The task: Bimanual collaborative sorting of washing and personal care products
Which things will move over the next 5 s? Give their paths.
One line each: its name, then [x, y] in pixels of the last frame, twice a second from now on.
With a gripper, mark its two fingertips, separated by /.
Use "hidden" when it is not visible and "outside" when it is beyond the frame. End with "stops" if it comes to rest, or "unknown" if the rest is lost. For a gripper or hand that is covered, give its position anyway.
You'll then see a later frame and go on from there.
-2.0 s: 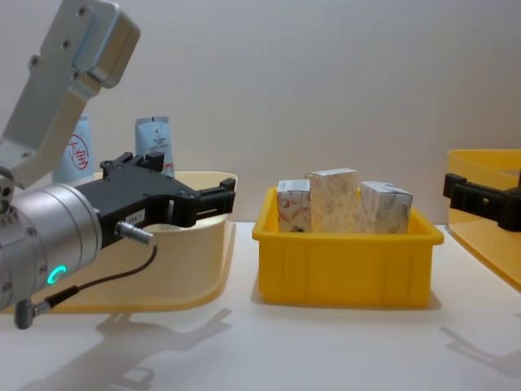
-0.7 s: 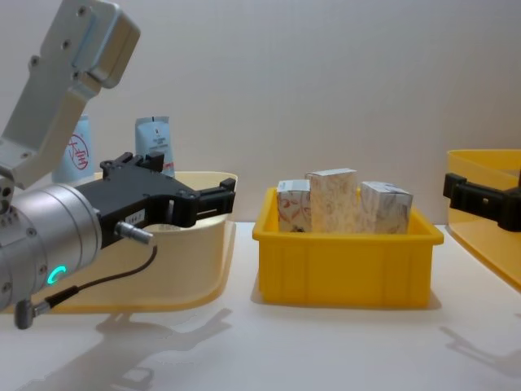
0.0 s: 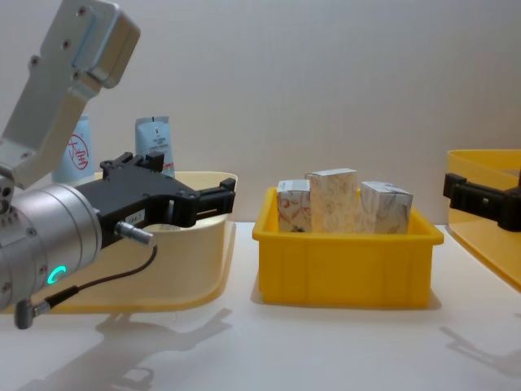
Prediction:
blue and white cosmetic tube: [157, 186] [157, 186] [157, 186] [157, 186] [157, 186] [157, 186] [157, 186] [168, 165] [186, 116] [231, 105] [276, 93]
left gripper: [156, 160]/[229, 195] [147, 159]/[220, 187] [116, 155]/[189, 168] [110, 162]/[177, 162] [124, 168]/[182, 164] [138, 169]/[179, 166] [157, 169]/[169, 168] [161, 143]/[176, 141] [178, 88]/[190, 83] [221, 72]/[234, 65] [264, 56]/[277, 47]

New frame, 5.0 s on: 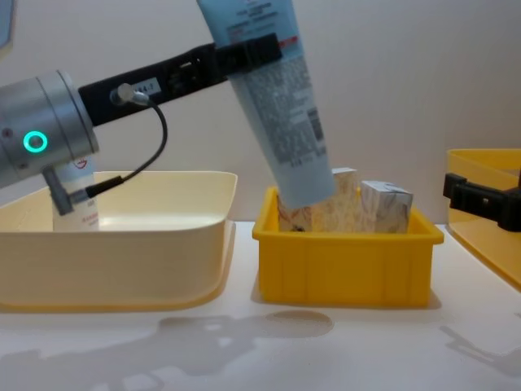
blue and white cosmetic tube: [276, 93] [300, 110] [314, 121] [316, 123] [317, 124] [314, 124] [312, 124] [311, 124] [338, 121] [416, 102] [488, 73]
left gripper: [264, 56]/[277, 47] [291, 70]/[304, 62] [306, 78]/[319, 71] [309, 80]/[323, 74] [309, 81]/[325, 74] [309, 81]/[326, 73] [309, 81]/[327, 73] [306, 82]/[336, 70] [301, 83]/[343, 68] stops
right gripper: [450, 186]/[519, 179] [443, 178]/[515, 170] [428, 162]/[494, 156] [387, 154]/[445, 146] [337, 162]/[387, 152] [310, 171]/[350, 161] [283, 180]/[313, 171] [274, 183]/[299, 174] [302, 176]/[326, 169] [382, 154]/[400, 149] [470, 111]/[486, 111]

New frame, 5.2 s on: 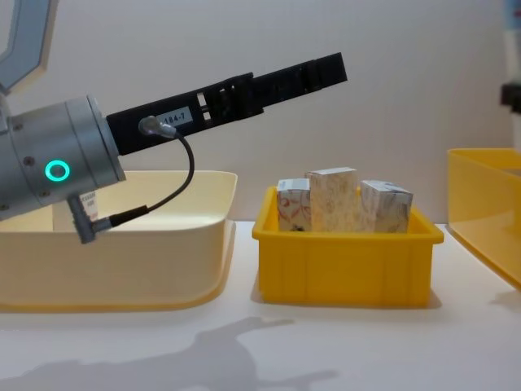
left gripper: [301, 83]/[343, 68] [301, 83]/[343, 68] [301, 83]/[343, 68] [301, 83]/[343, 68] [301, 83]/[343, 68] [301, 83]/[343, 68] [301, 83]/[343, 68] [301, 83]/[343, 68] [292, 97]/[339, 88] [274, 125]/[329, 125] [247, 151]/[307, 163]
right gripper: [505, 95]/[519, 96] outside outside outside outside outside outside outside outside outside [483, 144]/[519, 141]

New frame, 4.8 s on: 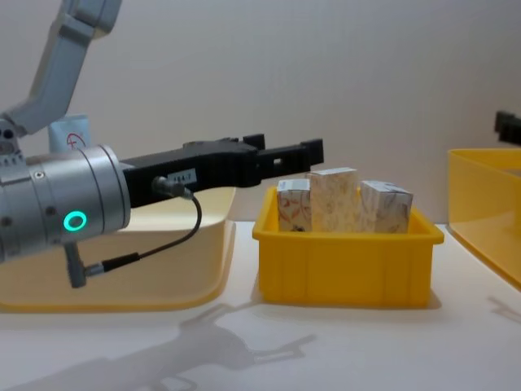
white box with grey pattern: [384, 231] [384, 231] [384, 231] [384, 231] [384, 231] [384, 231] [384, 231] [385, 224] [389, 191] [393, 158] [413, 116]
left gripper: [259, 144]/[317, 152] [229, 162]/[291, 180] [197, 162]/[264, 187] [164, 161]/[236, 194] [157, 161]/[229, 195] stops
right gripper: [500, 123]/[519, 122] [457, 176]/[519, 169] [449, 177]/[517, 169] [440, 177]/[513, 168] [413, 178]/[483, 167] [382, 188]/[449, 177] [365, 198]/[426, 187] [356, 198]/[411, 188] [368, 164]/[413, 157] [379, 131]/[416, 126] [405, 89]/[435, 86]

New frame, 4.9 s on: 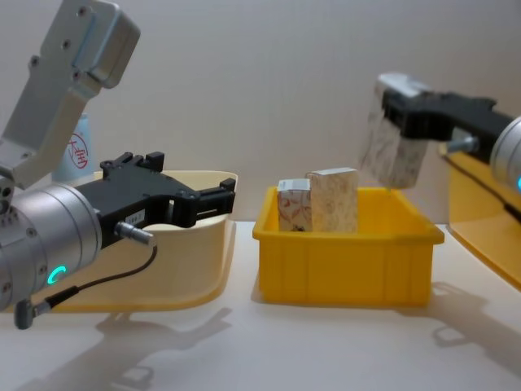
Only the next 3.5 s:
white box with grey pattern: [396, 131] [479, 55] hidden hidden hidden hidden hidden hidden
right gripper: [388, 104]/[418, 101] [473, 27]/[505, 24] outside outside outside outside outside [518, 135]/[519, 134]

